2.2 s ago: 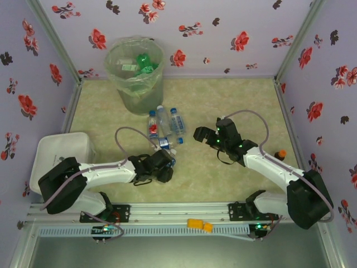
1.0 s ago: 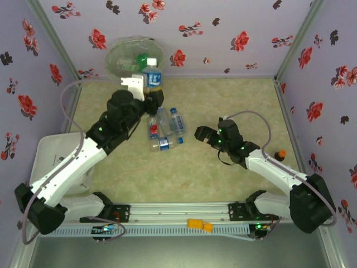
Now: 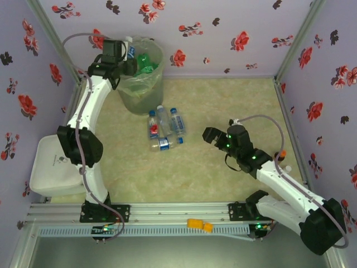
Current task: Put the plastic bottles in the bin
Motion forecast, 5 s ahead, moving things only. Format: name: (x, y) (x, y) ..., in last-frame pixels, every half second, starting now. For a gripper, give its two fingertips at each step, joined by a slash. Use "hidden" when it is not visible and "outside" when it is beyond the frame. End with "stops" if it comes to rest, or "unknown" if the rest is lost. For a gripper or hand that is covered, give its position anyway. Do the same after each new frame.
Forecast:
white-capped bottle with blue label: (129, 54) (130, 64) (131, 69) (131, 69) (131, 69) (131, 69) (131, 69) (131, 69) (131, 69) (131, 69) hidden
blue-capped bottle with pale label: (178, 122) (178, 122) (178, 122) (178, 122) (179, 122) (181, 119) (184, 119) (185, 118) (185, 120) (185, 118) (160, 74)
blue-capped bottle with red label: (153, 125) (153, 125) (153, 125) (148, 126) (140, 127) (140, 127) hidden hidden (140, 127) hidden (140, 127)
robot's left gripper: (122, 64)/(132, 64) (118, 68)/(140, 68) (132, 124)/(148, 120) (132, 147)/(146, 139) (133, 145)/(146, 137) (142, 131)/(154, 124) (169, 116)/(180, 111) (178, 117)/(190, 113) (180, 116)/(190, 113) (181, 114)/(189, 111) (156, 70)/(164, 68)
robot's right gripper: (207, 131)/(223, 139) (203, 135)/(220, 141) (180, 121)/(195, 124) (170, 127)/(184, 126) (177, 131)/(186, 130) (180, 126)/(189, 124) (179, 131)/(188, 128) (179, 130)/(187, 127) (178, 132)/(186, 129) (176, 133)/(188, 129) (175, 132)/(191, 127)

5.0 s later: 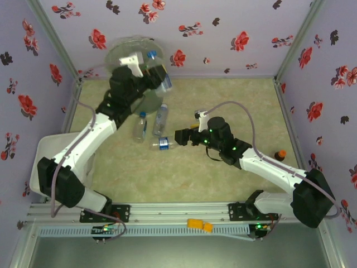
blue-capped bottle with pale label: (160, 74) (129, 42) (136, 62) (138, 66) stops
blue-capped bottle with red label: (140, 127) (140, 127) (140, 127) (140, 127) (140, 127) (140, 127) (140, 127) (140, 127) (133, 126) (112, 104) (111, 54)
robot's left gripper: (155, 69)/(163, 67) (125, 39)/(133, 35) (135, 55)/(147, 45) (119, 58)/(135, 52) (123, 118)/(139, 113) (128, 133)/(145, 129) (132, 128)/(148, 125) (136, 130)/(146, 129) (131, 131)/(139, 130) (102, 116)/(112, 113) (107, 59)/(118, 57)
robot's right gripper: (175, 132)/(191, 127) (179, 133)/(195, 130) (181, 134)/(198, 131) (180, 135)/(197, 133) (178, 135)/(196, 135) (181, 136)/(198, 138) (188, 135)/(206, 137) (191, 135)/(210, 137) (189, 133)/(208, 135) (183, 134)/(201, 135) (182, 135)/(200, 135)

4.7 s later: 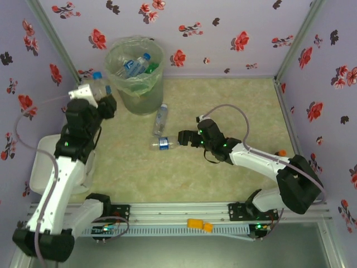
blue-capped bottle with red label: (102, 93) (115, 51) (120, 54) (117, 64) (117, 64) (117, 64) (117, 64) (117, 64) (117, 64) hidden hidden
blue-capped bottle with dark blue label: (166, 143) (166, 143) (166, 143) (166, 143) (166, 143) (166, 143) (166, 144) (167, 145) (168, 143) (161, 112) (149, 60)
robot's left gripper: (100, 99)/(110, 96) (111, 46)/(122, 45) (110, 56)/(131, 56) (110, 54)/(133, 55) (134, 114)/(152, 113) (143, 135)/(161, 134) (156, 138)/(173, 142) (158, 147)/(174, 153) (162, 148)/(171, 153) (160, 126)/(169, 129) (145, 64)/(155, 65)
robot's right gripper: (181, 135)/(199, 135) (185, 134)/(202, 134) (189, 135)/(207, 135) (189, 136)/(207, 136) (192, 139)/(210, 141) (194, 141)/(212, 144) (194, 141)/(212, 144) (194, 141)/(212, 144) (196, 139)/(215, 143) (191, 135)/(208, 139) (185, 132)/(201, 135)

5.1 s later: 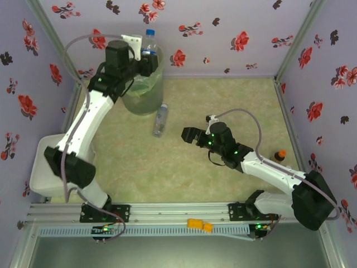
blue-capped bottle with dark blue label: (149, 51) (151, 52) (154, 55) (154, 58) stops
clear bottle with white cap: (160, 121) (160, 121) (160, 121) (160, 121) (160, 121) (160, 121) (160, 121) (164, 115) (168, 107) (156, 84) (134, 50)
robot's left gripper: (145, 57)/(155, 58) (146, 50)/(156, 51) (141, 60)/(161, 61) (135, 73)/(156, 75) (144, 124)/(162, 126) (152, 128)/(171, 130) (153, 122)/(170, 127) (157, 126)/(167, 129) (161, 123)/(169, 125) (163, 99)/(172, 101) (128, 55)/(138, 56)
robot's right gripper: (184, 131)/(199, 134) (186, 133)/(200, 137) (186, 133)/(200, 137) (183, 134)/(197, 138) (179, 135)/(194, 140) (188, 135)/(205, 138) (195, 135)/(213, 138) (199, 136)/(217, 139) stops

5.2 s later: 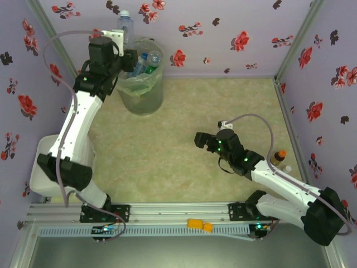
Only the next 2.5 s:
clear bottle with white cap: (126, 36) (130, 49) (131, 55) stops
robot's left gripper: (123, 51)/(133, 52) (126, 61)/(134, 62) (118, 62)/(139, 62) (100, 67)/(125, 66) (100, 124)/(121, 121) (94, 130)/(115, 126)
robot's right gripper: (199, 135)/(217, 138) (201, 134)/(218, 138) (201, 135)/(219, 138) (213, 132)/(232, 136) (244, 123)/(263, 129) (242, 124)/(261, 128)

